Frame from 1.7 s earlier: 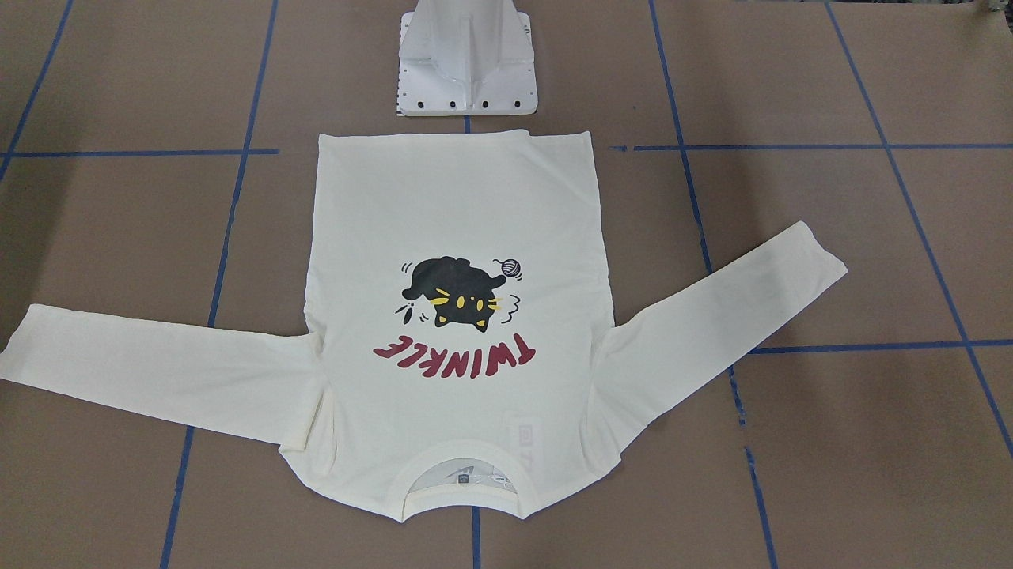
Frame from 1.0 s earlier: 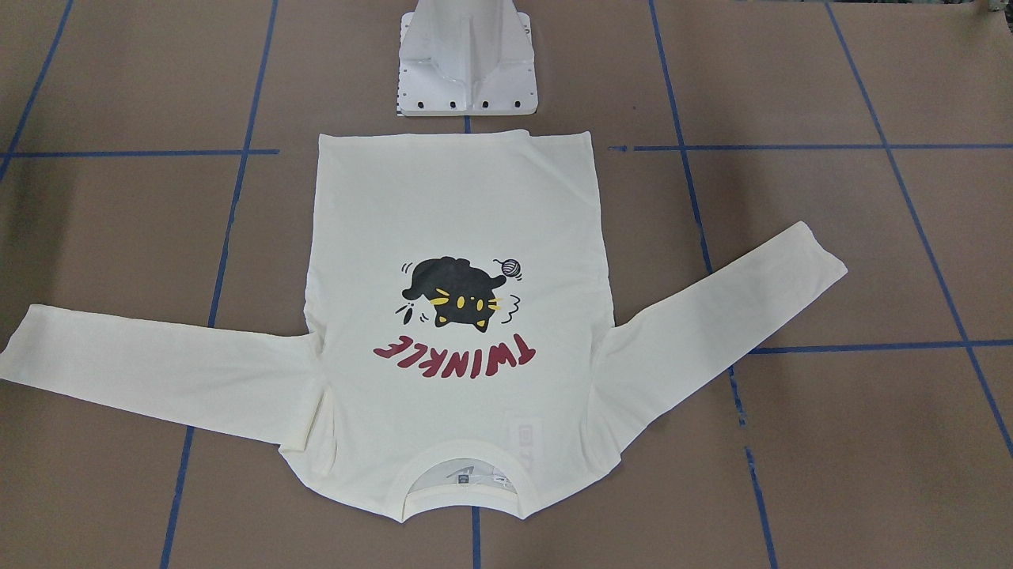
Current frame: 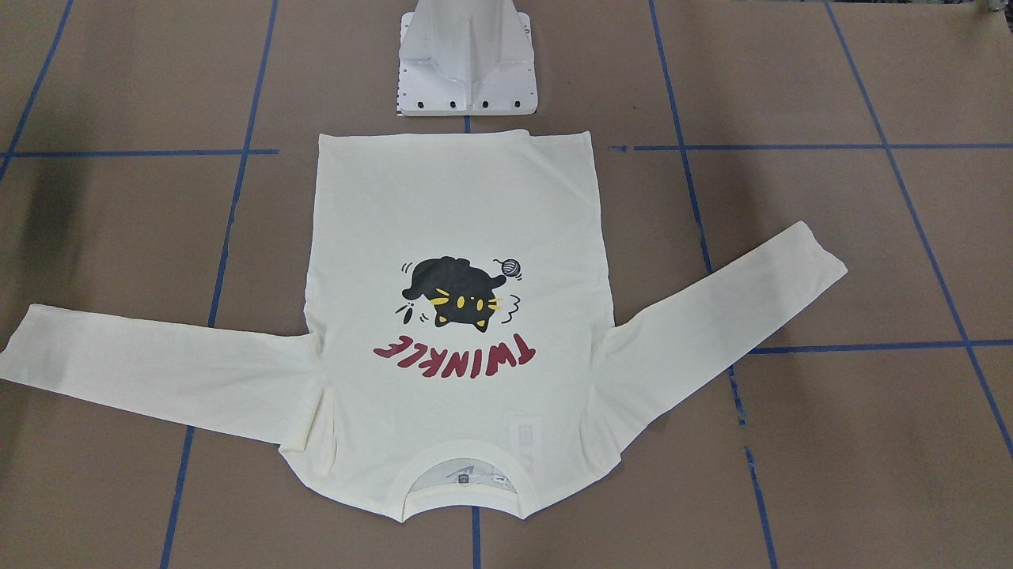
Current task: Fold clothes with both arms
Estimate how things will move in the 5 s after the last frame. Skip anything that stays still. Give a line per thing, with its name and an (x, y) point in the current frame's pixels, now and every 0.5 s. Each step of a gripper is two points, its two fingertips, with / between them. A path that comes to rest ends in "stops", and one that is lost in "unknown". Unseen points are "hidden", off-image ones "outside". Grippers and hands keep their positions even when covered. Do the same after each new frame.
cream long-sleeved cat shirt: (453, 332) (453, 332) (453, 332) (453, 332) (452, 332) (452, 332) (451, 332) (451, 333) (453, 333) (471, 331) (484, 328)
robot's right gripper: outside (13, 300)/outside (27, 317)/outside (46, 320)/outside (48, 322)/outside (43, 327)/outside (33, 333)/(13, 337) (33, 344)/(31, 344) (106, 369)/(104, 369) (300, 370)/(298, 370) (521, 343)/(519, 344)

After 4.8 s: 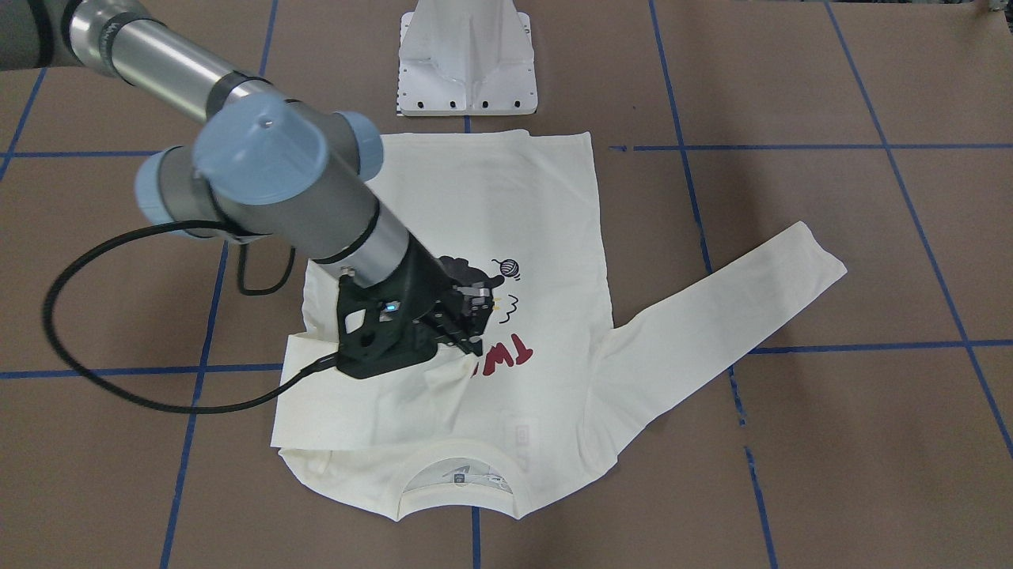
robot's left gripper: outside outside outside outside outside (988, 257)/(936, 257) (914, 233)/(873, 242) (844, 231)/(808, 246) (848, 237)/(811, 254) stops
robot's right gripper: (469, 352)/(468, 352) (557, 338)/(555, 339) (594, 324)/(590, 326) (643, 290)/(602, 306) (616, 308)/(553, 321) (462, 312)/(393, 316) (226, 312)/(151, 325) (119, 301)/(41, 320) (109, 299)/(32, 317) stops

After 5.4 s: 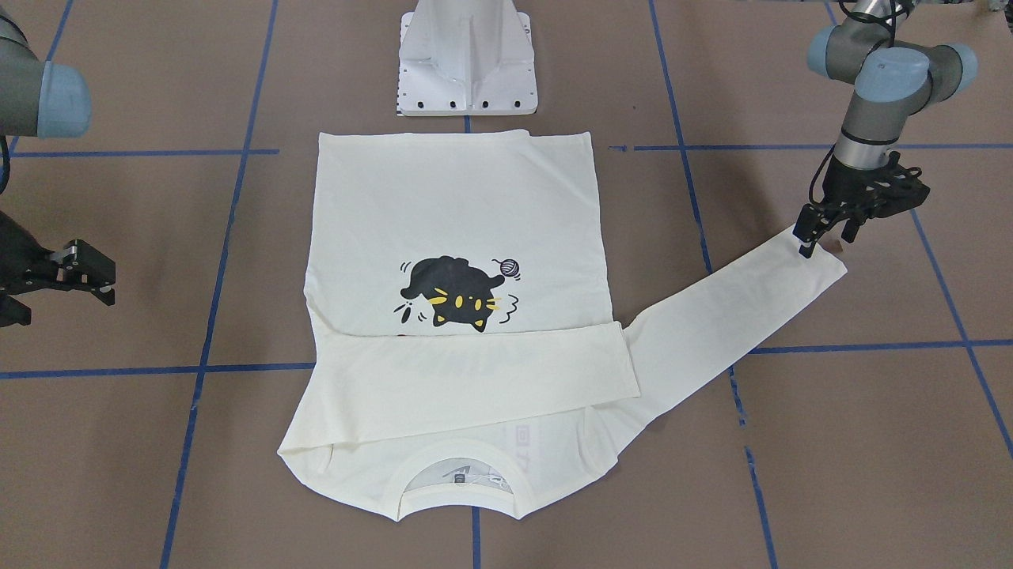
cream long-sleeved cat shirt: (489, 326) (490, 326) (490, 326) (492, 324) (492, 323) (487, 324) (479, 324) (471, 323) stops
robot's left gripper: (844, 241)/(804, 255) (840, 244)/(804, 256) (834, 248)/(810, 256) (820, 252)/(816, 253) (802, 239)/(801, 239) (752, 256)/(751, 257) (626, 293)/(625, 293) (420, 352)/(418, 353) (380, 368)/(378, 368) (332, 354)/(312, 355) (375, 349)/(308, 349)
robot's right gripper: (110, 299)/(33, 318) (111, 300)/(33, 318) (111, 300)/(33, 318) (110, 299)/(32, 318) (103, 298)/(25, 315) (62, 270)/outside (45, 250)/outside (45, 252)/outside (46, 257)/outside (49, 262)/outside (64, 259)/outside

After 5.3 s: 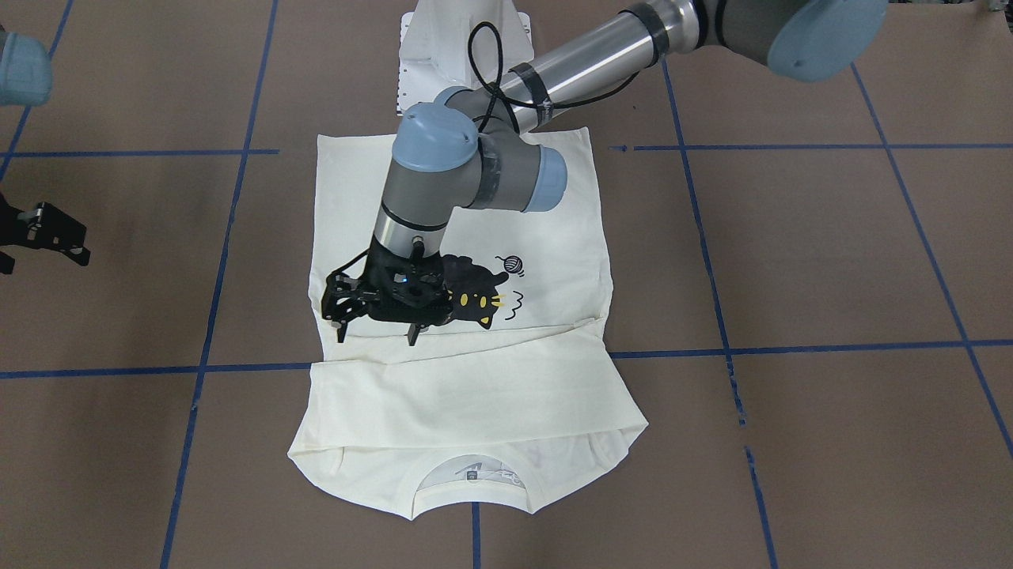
robot's left gripper: (422, 338)/(360, 334) (555, 273)/(497, 259) (631, 224)/(573, 208) (634, 218)/(576, 203) (632, 217)/(574, 201) (631, 217)/(573, 201) (631, 217)/(573, 201) (630, 217)/(572, 201) (631, 217)/(573, 201) (615, 185)/(566, 180) (600, 144)/(558, 149)
robot's right gripper: (103, 259)/(35, 267) (216, 219)/(158, 223) (331, 160)/(281, 161) (350, 146)/(303, 144) (348, 150)/(301, 147) (347, 150)/(306, 148) (343, 149)/(320, 148) (335, 148)/(331, 148) stops

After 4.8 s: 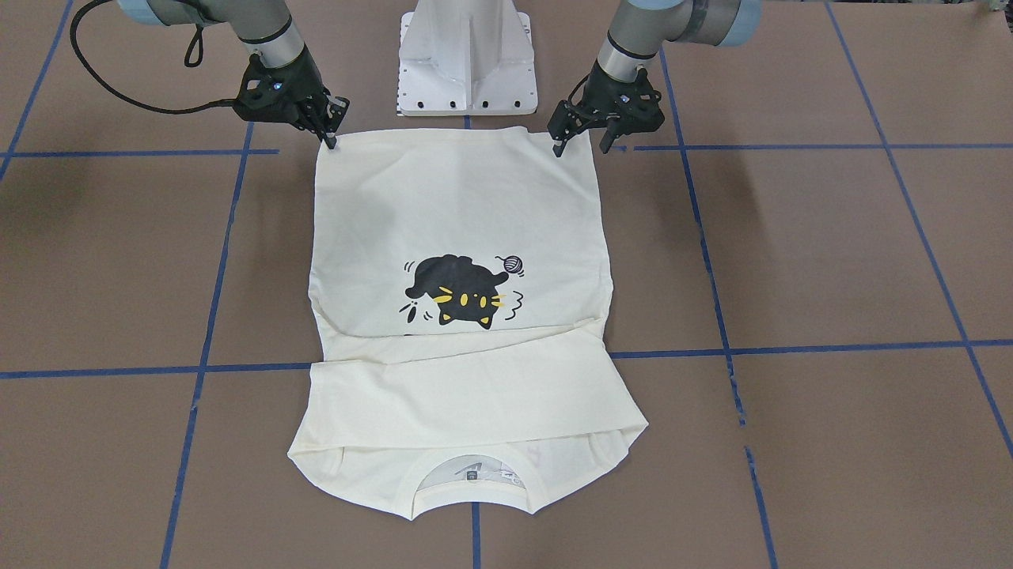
cream long-sleeved cat shirt: (464, 322) (464, 322) (464, 322) (464, 322) (464, 322) (464, 322) (461, 287) (456, 228) (453, 193) (454, 208) (456, 222)
robot's left gripper: (601, 153)/(558, 156) (605, 133)/(564, 142) (603, 132)/(564, 141) (599, 134)/(566, 142) (596, 134)/(572, 140) (585, 136)/(582, 137) (579, 115)/(578, 115) (597, 49)/(596, 49) outside (590, 10)/(588, 9) (609, 62)/(607, 62)
robot's right gripper: (332, 146)/(331, 146) (332, 148)/(331, 148) (332, 148)/(331, 148) (332, 148)/(331, 148) (331, 149)/(329, 149) (329, 150)/(328, 150) (326, 136)/(324, 136) (296, 66)/(295, 66) (282, 16)/(280, 16) (298, 61)/(297, 61) (272, 119)/(271, 119)

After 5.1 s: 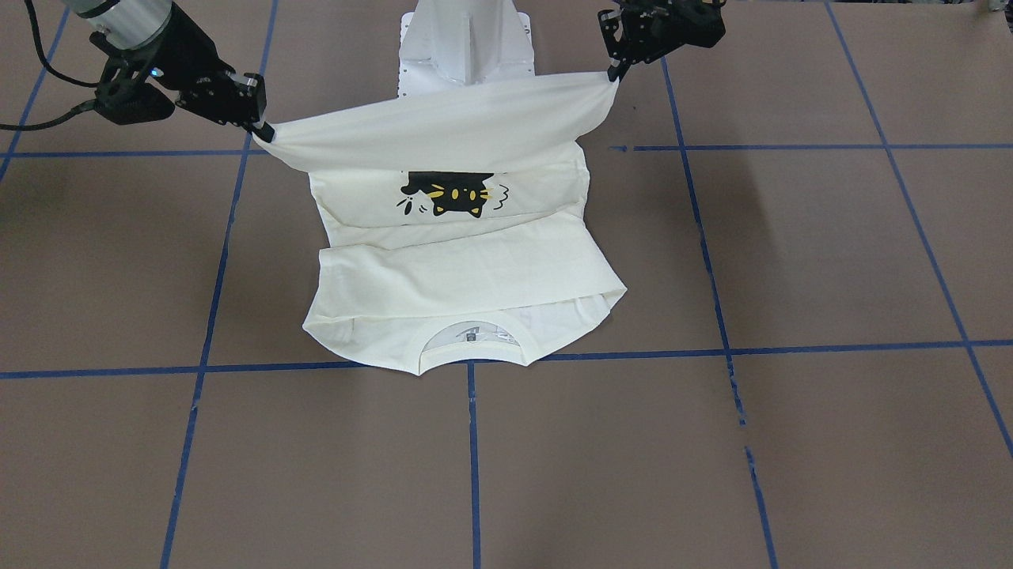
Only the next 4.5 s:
cream long-sleeved cat shirt: (456, 226) (457, 248) (459, 270) stops
robot's left gripper: (612, 79)/(611, 79) (619, 155)/(618, 155) (621, 209)/(619, 209) (628, 262)/(627, 263) (631, 275)/(630, 275) (625, 275)/(623, 275) (626, 278)/(609, 282) (641, 262)/(590, 271) (639, 253)/(588, 262) (637, 252)/(586, 261)
robot's right gripper: (272, 141)/(270, 141) (290, 210)/(288, 210) (295, 266)/(293, 266) (289, 298)/(288, 297) (291, 312)/(290, 311) (304, 310)/(302, 309) (317, 312)/(286, 306) (333, 280)/(282, 273) (345, 235)/(297, 228) (332, 220)/(286, 212)

